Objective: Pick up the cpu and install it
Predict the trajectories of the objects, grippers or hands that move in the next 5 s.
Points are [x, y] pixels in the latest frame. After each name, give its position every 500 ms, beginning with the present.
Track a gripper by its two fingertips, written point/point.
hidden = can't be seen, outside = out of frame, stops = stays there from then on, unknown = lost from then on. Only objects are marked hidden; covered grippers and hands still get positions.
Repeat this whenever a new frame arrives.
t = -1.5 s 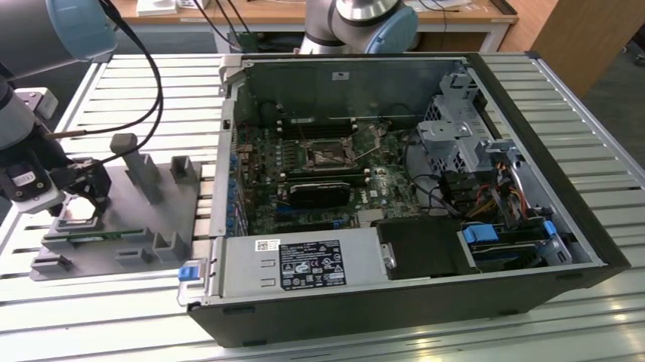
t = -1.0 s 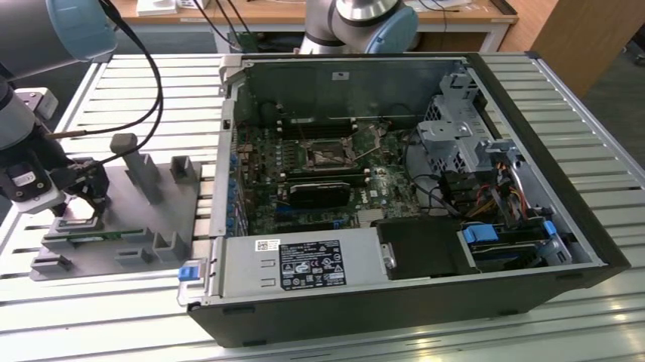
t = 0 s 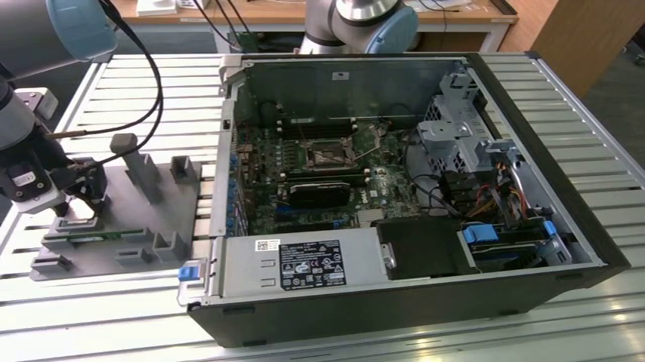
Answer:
silver CPU chip: [80, 209] [79, 208] [79, 207] [76, 204] [74, 201] [71, 199] [70, 199] [68, 197] [67, 195] stops
gripper: [106, 229]/[72, 233] [104, 230]/[75, 233] [103, 229]/[73, 232] [101, 227]/[71, 230] [97, 223]/[67, 226] [96, 222]/[65, 225] [95, 221]/[65, 225] [94, 220]/[63, 224] [93, 219]/[62, 222] stops

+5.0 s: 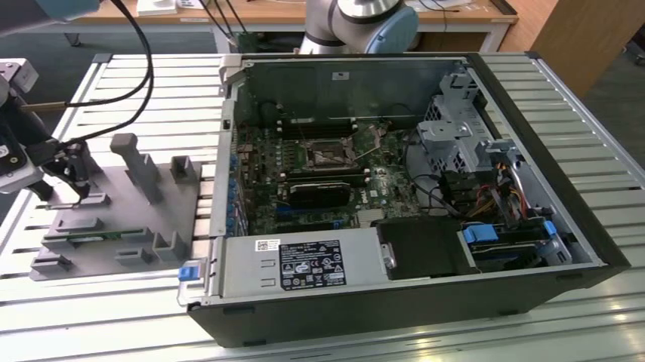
silver CPU chip: [63, 192] [62, 191] [61, 189] [60, 188] [59, 187] [58, 185] [56, 183] [55, 181] [53, 180] stops
gripper: [90, 216]/[59, 220] [89, 215]/[58, 219] [88, 214]/[57, 217] [87, 213]/[55, 216] [86, 212]/[54, 215] [85, 211]/[53, 214] [84, 209]/[51, 212] [82, 208]/[50, 211] stops

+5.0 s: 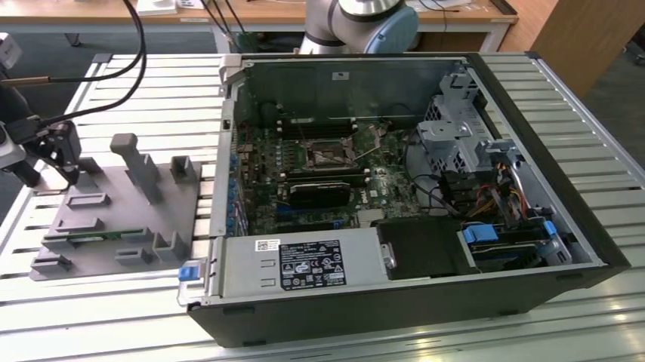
silver CPU chip: [50, 177] [50, 176] [48, 174] [46, 172] [45, 170] [43, 168] [41, 167] [39, 165] [38, 162] [36, 160] [34, 158]
gripper: [79, 204]/[46, 207] [79, 203]/[45, 206] [77, 201]/[44, 205] [76, 200]/[43, 203] [75, 198]/[41, 201] [73, 196]/[39, 199] [72, 194]/[38, 198] [70, 192]/[36, 196] [68, 190]/[34, 194] stops

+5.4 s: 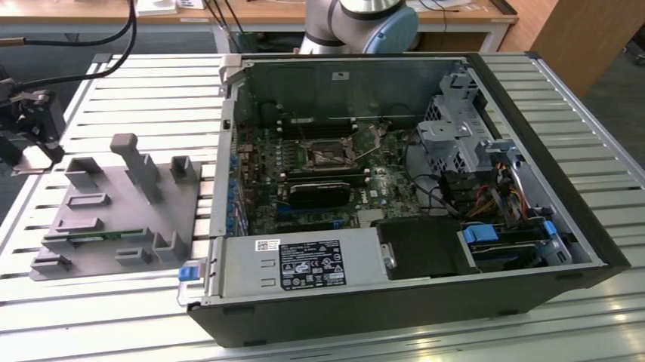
silver CPU chip: [32, 157] [30, 155] [28, 153] [26, 150] [23, 147] [21, 144] [18, 142] [16, 139] [13, 135] [9, 129] [4, 122]
gripper: [64, 185]/[29, 189] [63, 183]/[27, 187] [61, 182]/[25, 185] [60, 180]/[24, 183] [58, 177]/[21, 181] [55, 175]/[19, 178] [53, 173]/[16, 176] [51, 170]/[13, 173] [48, 167]/[10, 170] [45, 163]/[6, 167] [39, 157]/outside

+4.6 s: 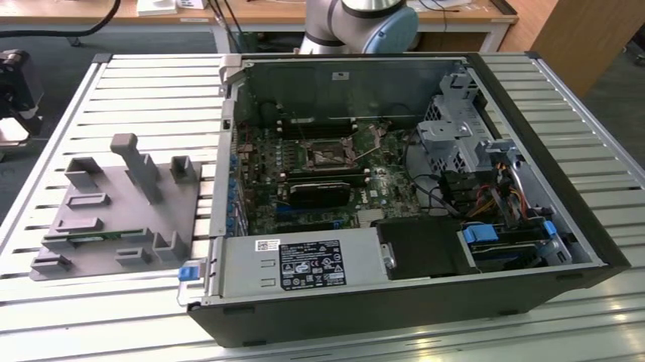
silver CPU chip: [8, 128] [3, 120] [0, 114] [0, 109] [0, 102] hidden hidden hidden [0, 77] [4, 77] [8, 77]
gripper: [44, 162]/[5, 165] [38, 156]/outside [33, 150]/outside [29, 145]/outside [23, 139]/outside [17, 131]/outside [8, 117]/outside [16, 117]/outside [24, 116]/outside [33, 115]/outside [41, 115]/outside

